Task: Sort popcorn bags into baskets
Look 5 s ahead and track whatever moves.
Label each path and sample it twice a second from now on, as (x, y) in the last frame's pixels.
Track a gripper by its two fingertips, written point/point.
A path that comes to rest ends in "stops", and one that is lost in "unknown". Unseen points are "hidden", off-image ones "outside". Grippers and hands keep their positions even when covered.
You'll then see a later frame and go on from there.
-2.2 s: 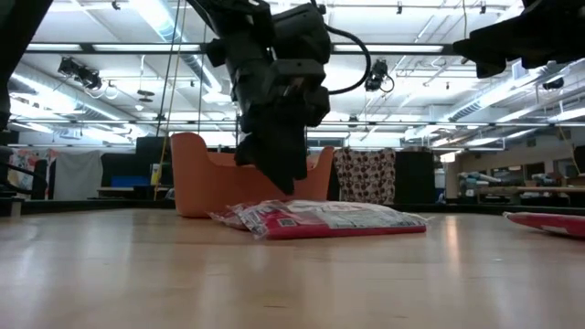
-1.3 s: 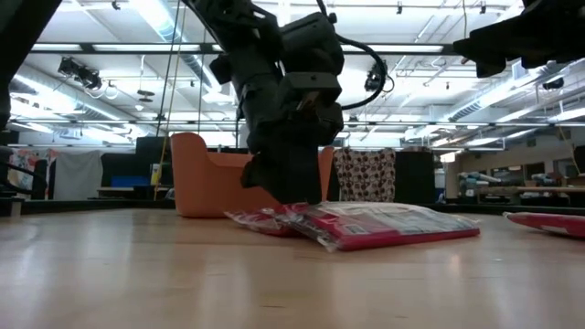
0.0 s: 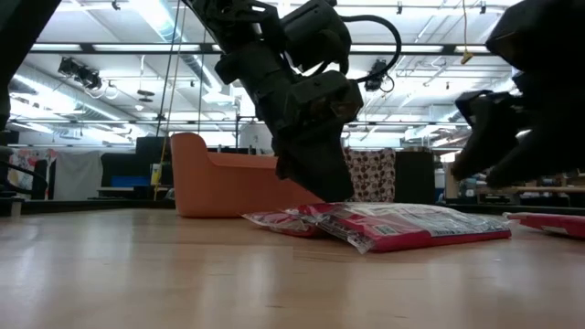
red popcorn bag: (409, 227) (409, 228) (384, 225) (395, 226) (416, 228) (399, 225) (376, 213) (376, 195) (347, 91) (288, 91) (268, 108)
red popcorn bag: (306, 222) (296, 225) (292, 226) (291, 226) (280, 227) (284, 226) (292, 225) stops
robot's left gripper: (343, 208)/(352, 200) (323, 219)/(332, 216) (321, 220)/(329, 218) (318, 221)/(319, 223) (316, 196)/(299, 219) (344, 196)/(330, 243) (348, 195)/(343, 224) (342, 192)/(339, 205) (318, 66)/(318, 67) (271, 59)/(272, 59) (241, 96)/(243, 95)
robot's right gripper: (483, 185)/(452, 175) (468, 242)/(435, 213) (409, 204)/(389, 170) (422, 185)/(400, 159) (415, 212)/(407, 200) (400, 218)/(398, 209) (399, 216)/(395, 213) (416, 185)/(411, 184) (429, 113)/(426, 119) (432, 118)/(429, 120) (437, 112)/(432, 115)

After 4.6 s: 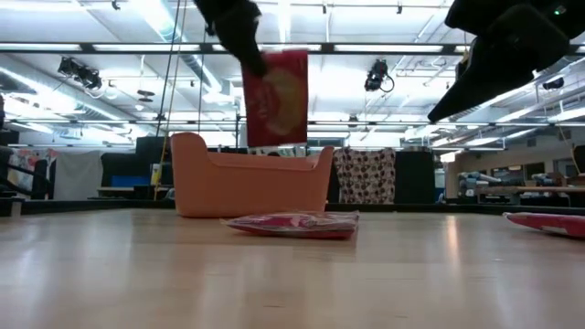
red popcorn bag: (275, 98) (266, 111) (256, 123) (248, 136) (246, 146) (244, 157) (236, 162) (227, 166) hidden hidden hidden
orange plastic basket: (251, 181) (251, 181) (251, 181) (250, 181) (243, 181) (236, 182) stops
robot's left gripper: (264, 73)/(265, 74) (234, 98)/(235, 98) (233, 88)/(235, 88) (260, 103)/(262, 103) (261, 128)/(259, 129) (234, 144)/(230, 145) (200, 122)/(191, 127) (254, 118)/(254, 121) (266, 160)/(268, 163) (237, 167)/(236, 173) (236, 150)/(233, 154)
robot's right gripper: (434, 116)/(431, 118) (435, 111)/(431, 113) (426, 110)/(423, 110) (423, 110)/(421, 110) (423, 99)/(419, 102) (419, 107)/(416, 109) (418, 110)/(415, 112) (412, 103)/(408, 105) stops

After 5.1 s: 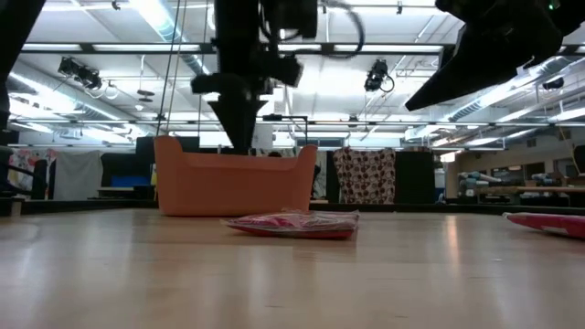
red popcorn bag: (292, 224) (293, 224) (297, 224) (297, 216) (301, 183) (305, 150) (299, 128) (279, 111) (261, 114) (250, 128) (239, 143)
robot's left gripper: (247, 148)/(241, 152) (271, 152)/(263, 157) (260, 221)/(255, 231) (255, 218)/(249, 229) (249, 112)/(244, 116) (267, 73)/(262, 71) (266, 100)/(263, 103) (251, 108)/(251, 109) (233, 64)/(232, 66) (230, 94)/(230, 95) (220, 140)/(220, 141)
robot's right gripper: (413, 106)/(408, 107) (397, 196)/(377, 173) (366, 227)/(346, 198) (348, 218)/(335, 201) (338, 179)/(337, 178) (337, 128)/(337, 128) (324, 93)/(324, 93) (345, 86)/(343, 85) (398, 67)/(393, 68) (417, 94)/(412, 92) (414, 90)/(409, 90)

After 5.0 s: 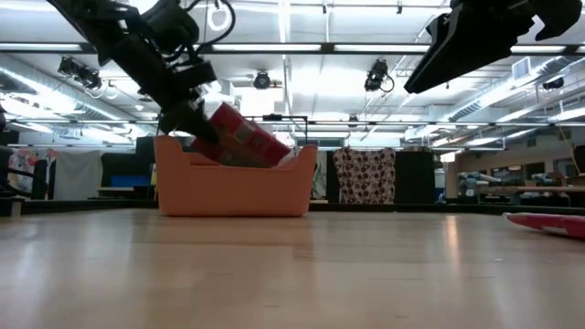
red popcorn bag: (239, 143) (236, 153) (234, 162) stops
red popcorn bag: hidden hidden hidden hidden (547, 218) (314, 222) (314, 222) (314, 222) (321, 218) (302, 184) (263, 133)
red popcorn bag: (556, 225) (556, 225) (556, 225) (556, 225) (534, 233) (498, 232) stops
robot's left gripper: (220, 140)/(220, 141) (204, 143)/(203, 150) (188, 105)/(191, 113) (233, 58)/(234, 46) (239, 32)/(238, 16) (264, 48)/(261, 34) (266, 139)/(259, 140) (262, 182)/(242, 206) (276, 210)/(260, 229) (284, 140)/(284, 141) (250, 104)/(250, 104)
robot's right gripper: (414, 90)/(409, 90) (417, 90)/(411, 90) (510, 139)/(492, 143) outside outside (446, 134)/(432, 138) (445, 144)/(430, 143) (443, 140)/(428, 141) (439, 137)/(425, 138) (446, 145)/(432, 146) (447, 151)/(435, 151)

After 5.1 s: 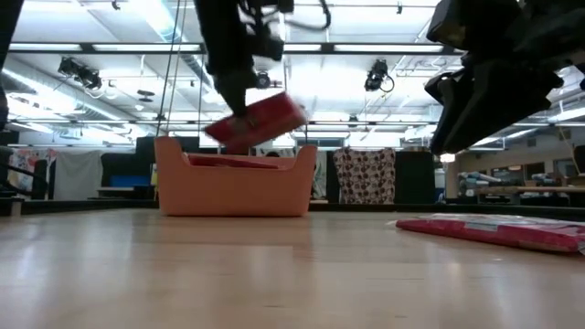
red popcorn bag: (255, 122) (229, 153) stops
red popcorn bag: (498, 232) (498, 232) (498, 232) (453, 232) (409, 231) (364, 230) (324, 223) (317, 220) (321, 220) (328, 221) (357, 222)
robot's left gripper: (243, 116)/(243, 116) (222, 142)/(224, 146) (293, 128)/(292, 136) (328, 175)/(315, 189) (333, 172)/(308, 192) (330, 169)/(306, 189) (311, 181)/(293, 198) (290, 198)/(287, 209) (305, 210)/(301, 221) (307, 209)/(303, 221) (305, 221)/(300, 232)
robot's right gripper: (447, 151)/(434, 150) (440, 148)/(428, 147) (527, 194)/(510, 191) (557, 231)/(535, 226) (488, 208)/(471, 206) (407, 229)/(399, 226) (365, 185)/(363, 181) (385, 216)/(370, 201) (370, 224)/(358, 203) (361, 204)/(354, 188) (384, 219)/(373, 203)

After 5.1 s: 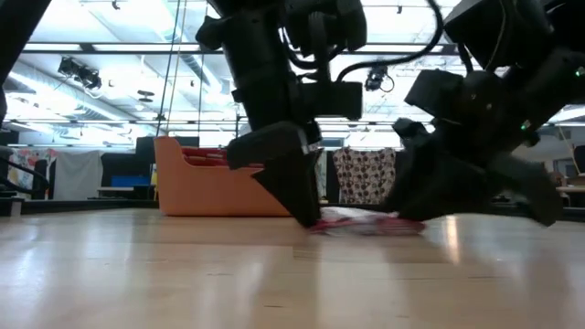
red popcorn bag: (366, 222) (425, 227) (437, 228) (402, 225) (380, 207) (329, 150) (266, 100) (238, 142) (232, 149) stops
robot's left gripper: (315, 222)/(311, 234) (354, 195)/(345, 215) (368, 203)/(364, 223) (351, 208)/(347, 235) (347, 208)/(345, 216) (313, 115)/(313, 118) (231, 91)/(231, 93) (218, 145)/(218, 149) (218, 118)/(219, 129) (218, 114)/(220, 114) (192, 112)/(192, 105)
robot's right gripper: (395, 223)/(383, 210) (449, 207)/(436, 198) (441, 206)/(433, 200) (429, 228)/(421, 220) (433, 228)/(424, 221) (437, 149)/(432, 147) (441, 139)/(436, 138) (443, 141)/(438, 140) (443, 141)/(438, 140) (452, 141)/(445, 141) (453, 106)/(447, 111)

